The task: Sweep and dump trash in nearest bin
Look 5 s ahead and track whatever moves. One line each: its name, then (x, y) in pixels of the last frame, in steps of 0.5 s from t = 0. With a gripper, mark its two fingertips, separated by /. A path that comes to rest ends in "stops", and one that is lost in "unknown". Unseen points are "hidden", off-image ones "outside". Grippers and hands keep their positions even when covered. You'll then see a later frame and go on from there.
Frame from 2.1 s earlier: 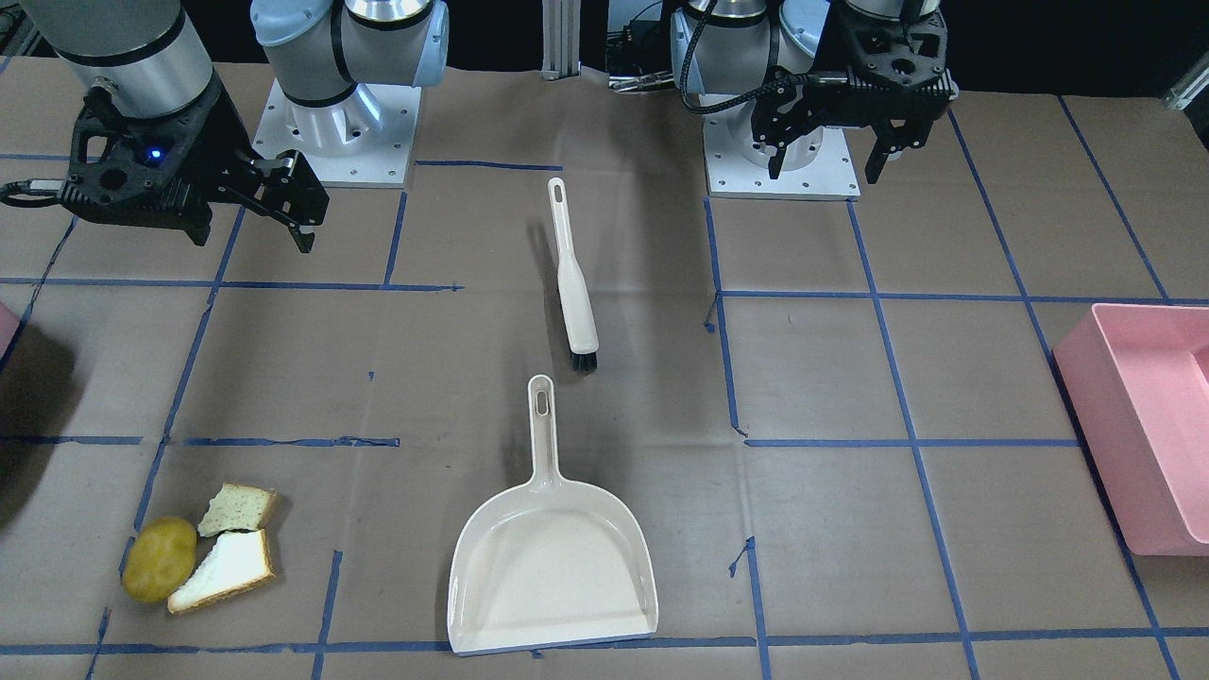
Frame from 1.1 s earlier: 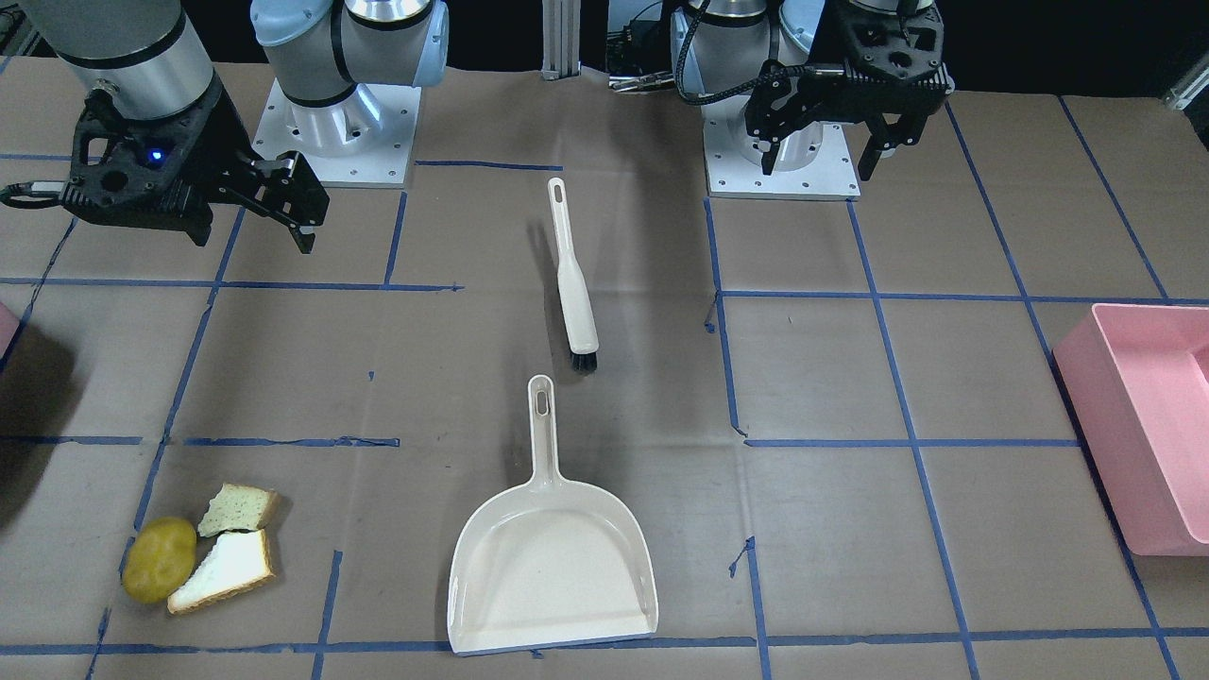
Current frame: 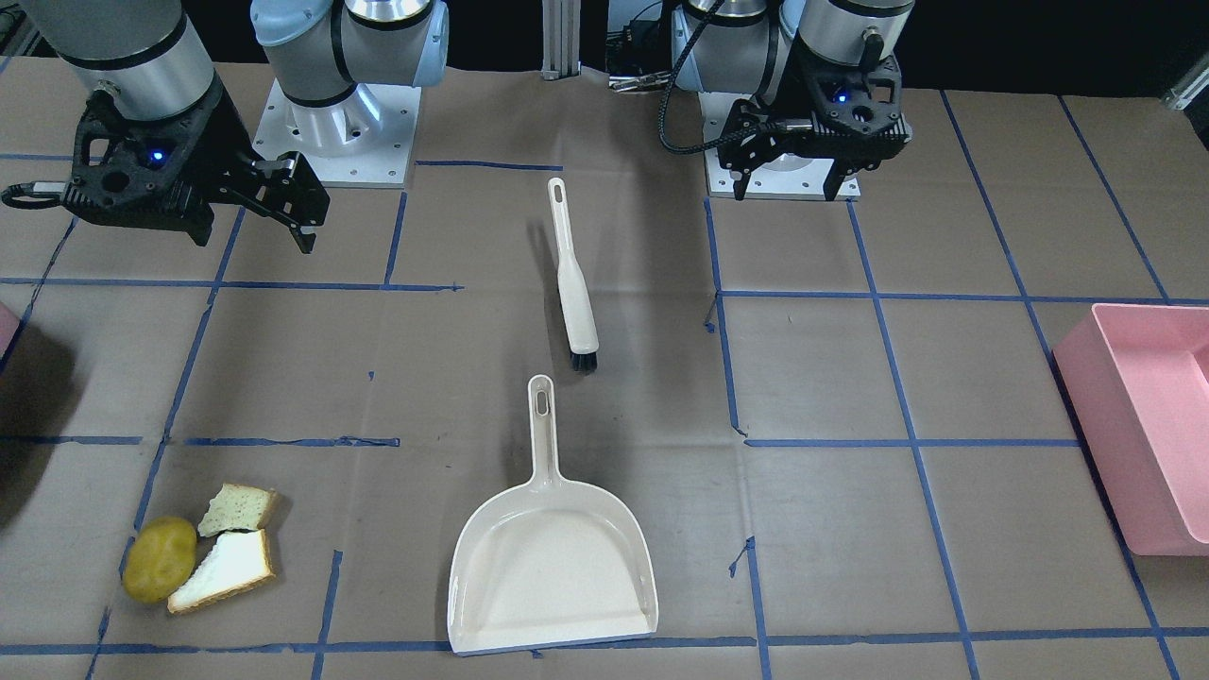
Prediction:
robot's left gripper: (821, 198)/(739, 198) (746, 203)/(669, 203) (683, 201)/(614, 205) (647, 209)/(580, 213) (614, 216)/(551, 220) (606, 219)/(546, 224) (585, 228)/(526, 229) (588, 224)/(533, 228) (588, 223)/(540, 227) (564, 223)/(546, 224) (561, 217)/(543, 217)

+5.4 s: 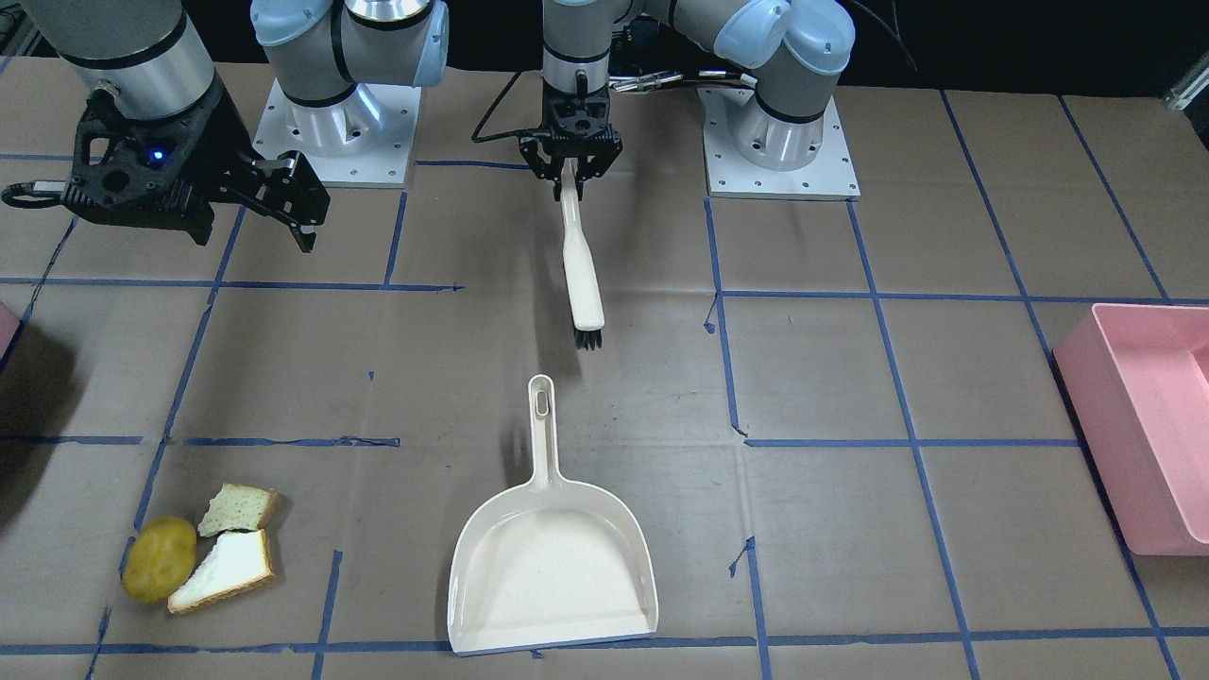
white hand brush with black bristles: (580, 259) (653, 259) (726, 259) (766, 261) (776, 264) (786, 268) stops
robot's left gripper: (579, 196)/(561, 197) (622, 172)/(601, 173) (711, 156)/(686, 158) (759, 166)/(732, 167) (786, 173)/(760, 173) stops
robot's right gripper: (308, 246)/(213, 239) (307, 246)/(212, 239) (295, 251)/(197, 243) (315, 284)/(217, 275) (434, 339)/(341, 333) (540, 383)/(455, 384) (575, 418)/(498, 418) (589, 437)/(516, 438) (580, 443)/(507, 444) (580, 441)/(510, 443) (571, 444)/(518, 445)

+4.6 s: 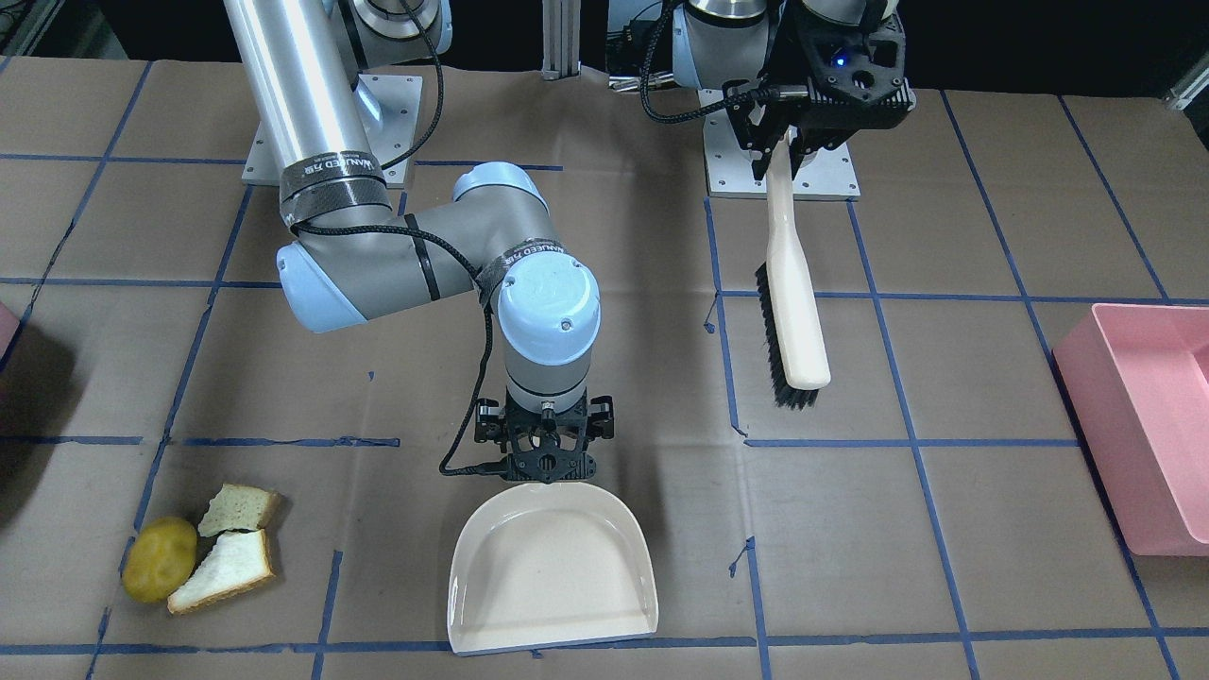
white hand brush with black bristles: (790, 274) (789, 275) (788, 275) (788, 276) (786, 276) (783, 277) (780, 279) (774, 280) (764, 281) (755, 283) (734, 292)
white dustpan: (552, 550) (548, 553) (544, 557) (540, 561) (504, 531) (425, 488) (340, 442) (245, 392) (151, 381) (57, 370) (36, 389)
robot's left gripper: (782, 178)/(757, 178) (782, 178)/(757, 178) (782, 179)/(756, 178) (782, 178)/(756, 178) (781, 179)/(756, 179) (777, 180)/(752, 180) (775, 181)/(750, 181) (769, 183)/(744, 183) (759, 183)/(734, 182) (755, 187)/(730, 186) (745, 186)/(721, 184)
robot's right gripper: (580, 441)/(511, 443) (568, 445)/(521, 446) (556, 447)/(531, 448) (552, 451)/(525, 451) (526, 421)/(497, 421) (477, 380)/(446, 379) (369, 332)/(335, 335) (230, 264)/(196, 271) (81, 241)/(46, 254) outside outside

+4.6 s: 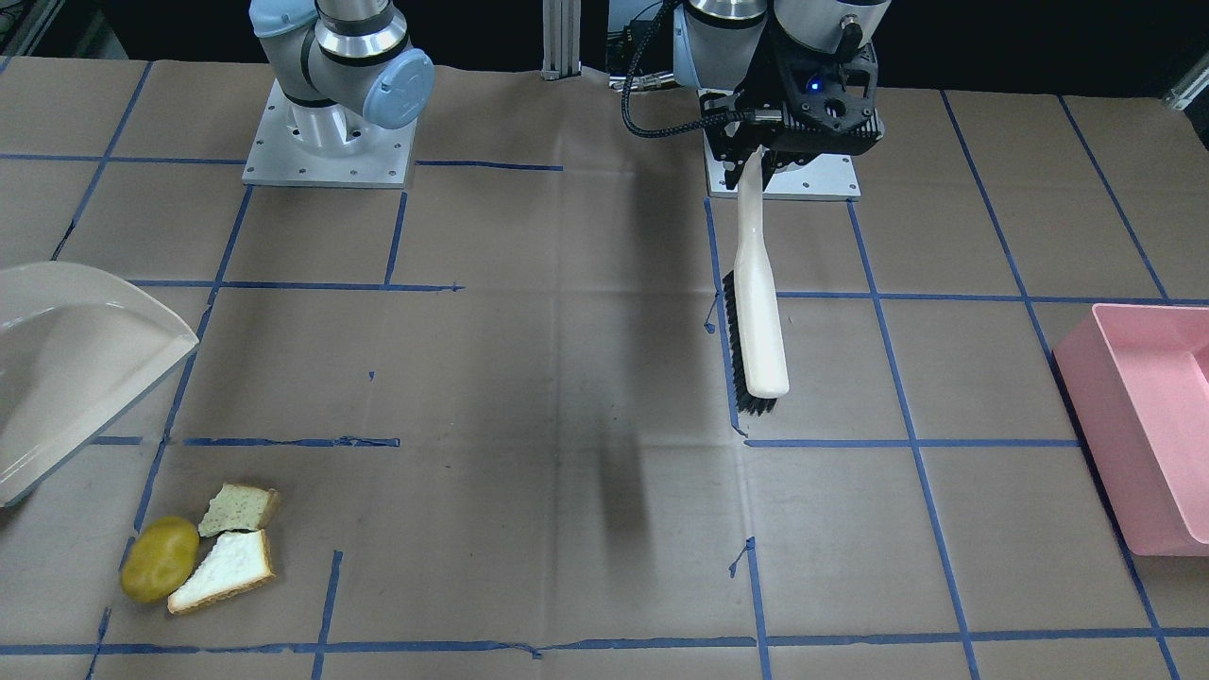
white hand brush with black bristles: (754, 283) (732, 293) (704, 308) (579, 396) (464, 475) (400, 496) (337, 518) (310, 524) (303, 521) (296, 518) (290, 510)
white dustpan: (47, 368) (34, 391) (23, 415) (31, 458) (38, 496) (41, 506) (44, 516) (47, 522) (50, 526) stops
robot's left gripper: (754, 187)/(729, 186) (743, 186)/(718, 185) (682, 227)/(658, 226) (609, 293)/(585, 291) (504, 359)/(478, 356) (412, 399)/(387, 396) (369, 417)/(344, 414) (345, 430)/(321, 428) (342, 435)/(320, 434) (336, 442)/(315, 441) (336, 426)/(316, 425)

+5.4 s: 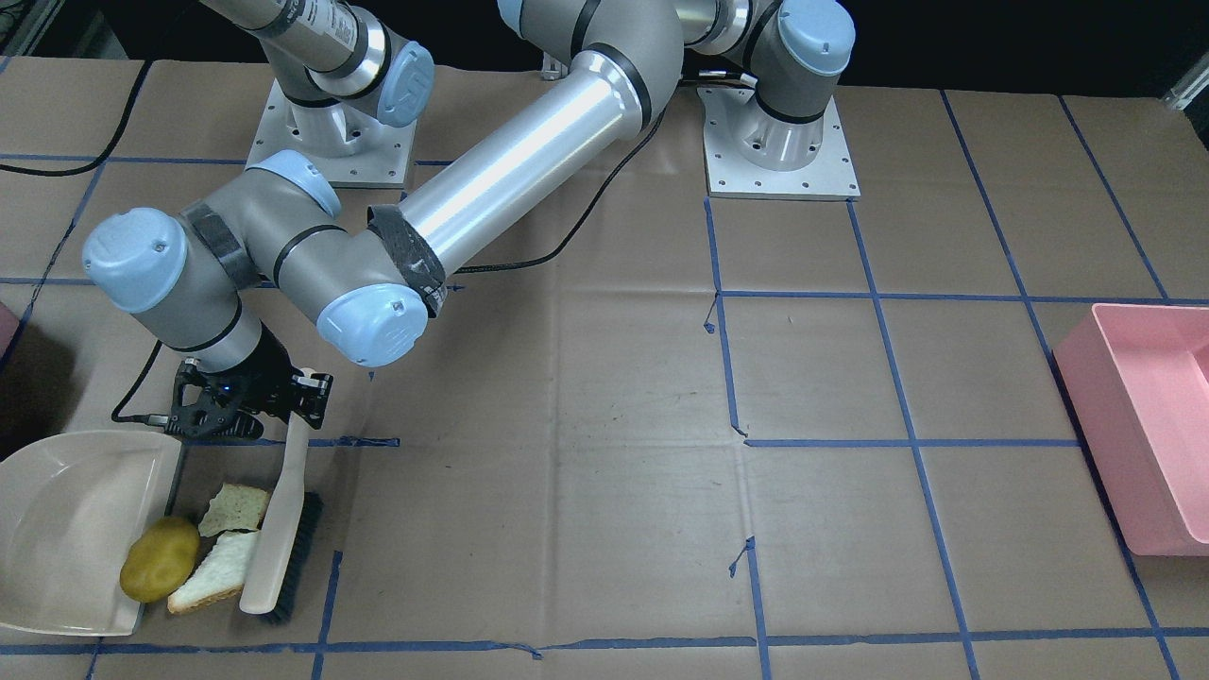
white hand brush with black bristles: (285, 504) (232, 479) (181, 454) (142, 440) (110, 427) (113, 431) (144, 444) (175, 456) (206, 468) (226, 443) (208, 433)
yellow-green potato: (161, 559) (96, 570) (36, 580) (36, 579) (36, 578) (38, 578) stops
large white bread slice: (223, 570) (174, 561) (129, 551) (138, 548) (145, 546) (145, 544) (146, 543) (147, 543) (147, 542) (151, 540) (140, 542)
small bread piece: (236, 508) hidden hidden hidden (127, 474) stops
robot's left gripper: (314, 423)/(294, 422) (275, 402)/(254, 401) (238, 379)/(216, 376) (201, 362)/(178, 358) (150, 344)/(125, 340) (164, 349)/(138, 347) (238, 380)/(216, 380) (249, 384)/(227, 384) stops

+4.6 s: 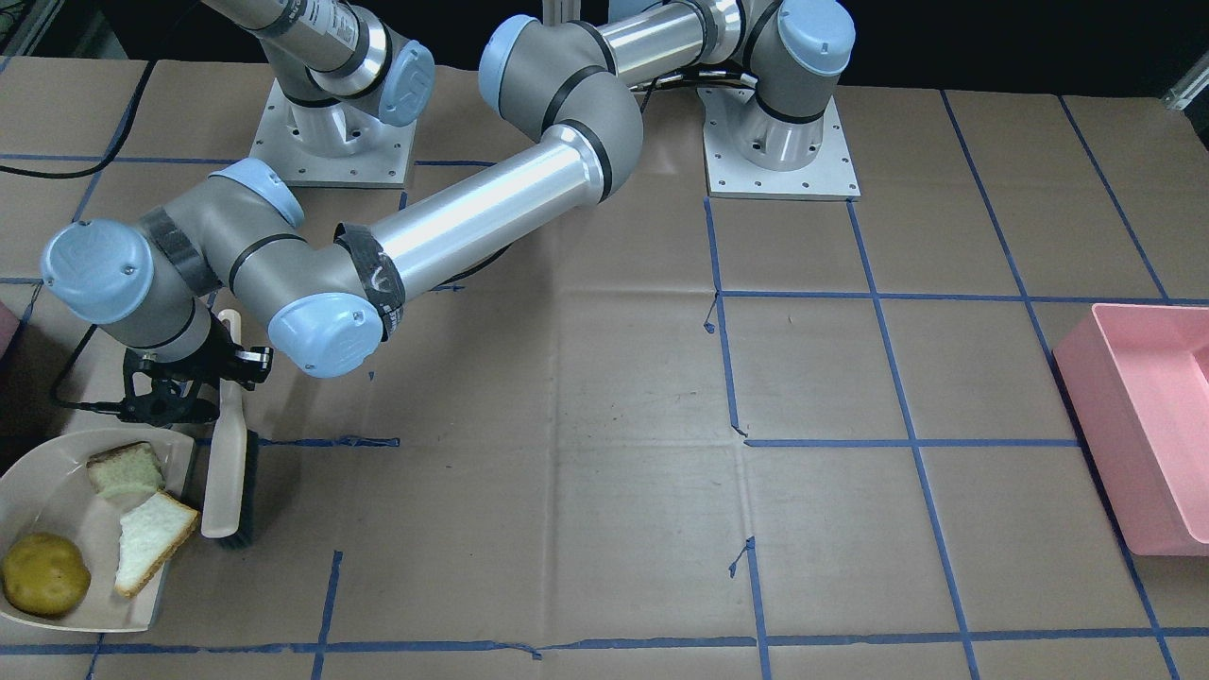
white hand brush with black bristles: (229, 440) (206, 432) (183, 425) (181, 420) (198, 417) (259, 419) (417, 429) (572, 432) (697, 377) (784, 327) (683, 308)
white dustpan: (72, 527) (72, 526) (72, 525) (72, 525) (73, 524) (76, 524) (84, 527) (90, 524) (84, 481) (73, 436) (39, 378)
yellow-green potato: (45, 574) (46, 574) (47, 574) (48, 574) (49, 574) (50, 575) (55, 579) (58, 577) (49, 533) (42, 497) hidden
large white bread slice: (151, 540) (138, 542) (125, 543) (115, 537) (106, 525) (102, 516) (110, 519) (117, 517) (112, 473) (108, 436) hidden
small bread piece: (127, 470) (124, 470) (120, 470) (116, 469) (111, 465) (111, 463) (121, 464) (130, 460) (127, 414) (115, 368) (61, 322)
robot's left gripper: (254, 385)/(223, 384) (247, 380)/(226, 380) (232, 376)/(210, 375) (178, 352)/(155, 349) (186, 332)/(163, 327) (255, 363)/(230, 362) (362, 370)/(334, 372) (546, 332)/(517, 334) (737, 289)/(709, 290) (764, 239)/(740, 239) (638, 231)/(617, 230)

